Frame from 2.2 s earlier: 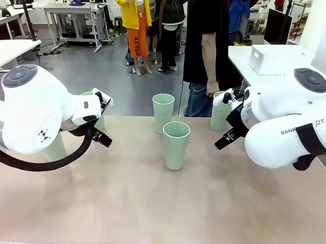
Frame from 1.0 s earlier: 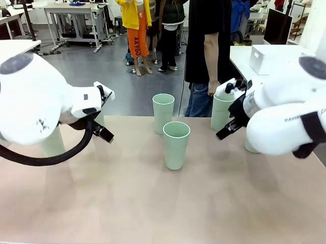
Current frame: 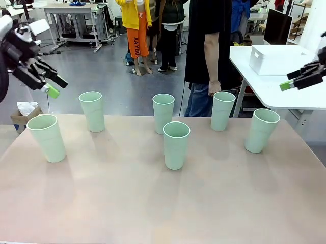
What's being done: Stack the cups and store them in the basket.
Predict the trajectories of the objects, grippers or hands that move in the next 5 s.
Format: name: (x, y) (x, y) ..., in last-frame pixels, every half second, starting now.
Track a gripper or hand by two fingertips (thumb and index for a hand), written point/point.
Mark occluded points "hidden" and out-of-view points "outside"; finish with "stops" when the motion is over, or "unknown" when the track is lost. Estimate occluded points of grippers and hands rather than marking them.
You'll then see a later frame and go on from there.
hand on the left: (219, 94)/(214, 96) (219, 94)/(214, 96) (220, 94)/(215, 96) (221, 94)/(216, 95) (221, 94)/(216, 95) (221, 93)/(216, 95) (221, 93)/(216, 94) (221, 92)/(216, 94) (202, 93)/(198, 95) (179, 95)/(174, 96) (162, 103)/(158, 106)
robot's left gripper: (58, 96)/(67, 86) (58, 99)/(68, 88) (53, 93)/(62, 85) (25, 86)/(35, 79) outside/(11, 83) outside/(6, 85) stops
robot's right gripper: (287, 78)/(280, 87) (286, 81)/(280, 91) (291, 77)/(286, 85) (320, 80)/(318, 88) outside stops

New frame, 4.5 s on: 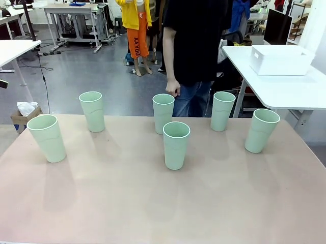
hand on the left: (179, 95)/(174, 96) (162, 103)/(158, 106) (150, 110)/(146, 112) (145, 113)/(141, 115) (143, 113)/(139, 115) (145, 112)/(140, 114) (147, 112)/(143, 114) (148, 112)/(144, 114) (149, 112)/(145, 114) stops
robot's left gripper: outside/(7, 85) outside/(7, 85) outside/(7, 85) outside/(7, 85) outside/(7, 85) outside/(7, 85) (8, 109)/(22, 96) (9, 125)/(25, 111) (14, 130)/(29, 115) (16, 133)/(32, 119) (17, 134)/(33, 120)
robot's right gripper: outside outside outside outside outside outside (308, 87)/(314, 96) (287, 113)/(301, 125) (281, 121)/(295, 133) (279, 122)/(293, 135) (273, 123)/(286, 135)

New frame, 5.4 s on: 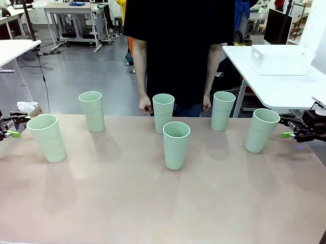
robot's left gripper: (21, 135)/(36, 121) (25, 137)/(39, 123) (29, 142)/(44, 127) (29, 144)/(44, 128) (35, 142)/(49, 127) (39, 143)/(53, 127) (39, 148)/(55, 132) (45, 152)/(61, 135) (49, 154)/(65, 136) stops
robot's right gripper: (270, 122)/(281, 135) (265, 124)/(276, 136) (262, 126)/(272, 138) (259, 127)/(269, 139) (256, 128)/(267, 140) (254, 129)/(265, 141) (254, 130)/(264, 142) (252, 130)/(263, 142) (249, 130)/(259, 142) (249, 127)/(259, 139) (248, 126)/(259, 138)

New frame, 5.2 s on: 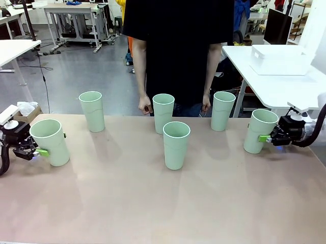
light green cup: (51, 142) (52, 142) (53, 139) (56, 127) (67, 119) (82, 114) (95, 110) (98, 114) (99, 117) stops
light green cup: (260, 131) (259, 132) (259, 130) (260, 120) (256, 114) (249, 111) (244, 109) (245, 111) stops
hand on the left: (152, 112)/(147, 113) (152, 112)/(147, 113) (151, 112)/(147, 113) (152, 112)/(147, 113) (152, 112)/(147, 113) (152, 112)/(147, 113) (152, 112)/(148, 113) (153, 112)/(148, 113) (153, 112)/(148, 113) (153, 112)/(148, 114) (148, 100)/(143, 102)
hand on the right: (202, 111)/(205, 112) (202, 111)/(205, 112) (202, 111)/(205, 112) (202, 111)/(205, 112) (202, 111)/(205, 112) (203, 111)/(205, 112) (203, 111)/(206, 112) (203, 111)/(206, 112) (203, 111)/(206, 112) (204, 111)/(206, 113) (212, 99)/(215, 103)
robot's left gripper: (50, 153)/(65, 136) (58, 148)/(66, 138) (52, 151)/(65, 135) (55, 141)/(67, 126) (75, 118)/(85, 103) (92, 107)/(99, 93) (100, 121)/(108, 106) (105, 125)/(112, 109) stops
robot's right gripper: (248, 127)/(257, 137) (248, 129)/(253, 135) (248, 128)/(258, 138) (249, 120)/(257, 130) (243, 103)/(249, 111) (234, 102)/(239, 111) (232, 104)/(236, 115) (233, 105)/(236, 117) stops

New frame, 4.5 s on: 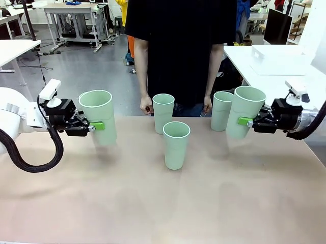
light green cup: (164, 114) (164, 114) (164, 114) (161, 99) (120, 40) (97, 55) (94, 82) (96, 103) stops
light green cup: (176, 145) (176, 145) (176, 145) (176, 145) (176, 145) (176, 145) (176, 145) (176, 145) (176, 145) (176, 145) (181, 120)
light green cup: (222, 111) (222, 111) (222, 111) (222, 98) (250, 50) (256, 63) (253, 83) (250, 97) stops
hand on the left: (153, 112)/(148, 114) (148, 100)/(143, 102) (161, 97)/(151, 106) (166, 79)/(151, 93) (135, 23)/(102, 27) (115, 38)/(76, 40) (112, 68)/(73, 70) (111, 91)/(75, 93) (108, 93)/(77, 98) (105, 95)/(78, 102) (102, 80)/(76, 87)
hand on the right: (204, 111)/(206, 113) (212, 99)/(215, 103) (213, 94)/(228, 100) (216, 78)/(236, 90) (236, 34)/(268, 44) (241, 47)/(276, 56) (238, 68)/(272, 78) (232, 87)/(262, 98) (211, 100)/(231, 113) (189, 114)/(200, 127) (183, 95)/(191, 113)

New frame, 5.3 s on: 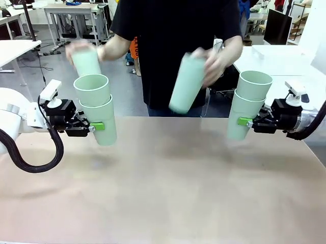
light green cup: (88, 70) (78, 19) (83, 56) (91, 88) stops
light green cup: (188, 83) (257, 34) (264, 60) (257, 81) stops
hand on the left: (100, 56)/(71, 62) (95, 8)/(58, 14) (102, 40)/(62, 48) (116, 71)/(80, 76) (139, 65)/(123, 66) (146, 108)/(142, 109) (143, 111)/(139, 112) (140, 114)/(136, 115) (155, 115)/(151, 117) (174, 114)/(170, 117) (187, 112)/(183, 114)
hand on the right: (194, 54)/(205, 79) (243, 10)/(279, 24) (250, 39)/(288, 52) (241, 60)/(274, 68) (227, 64)/(246, 62) (203, 104)/(205, 106) (201, 109)/(204, 111) (199, 113)/(202, 115) (199, 101)/(201, 103) (198, 91)/(200, 94) outside

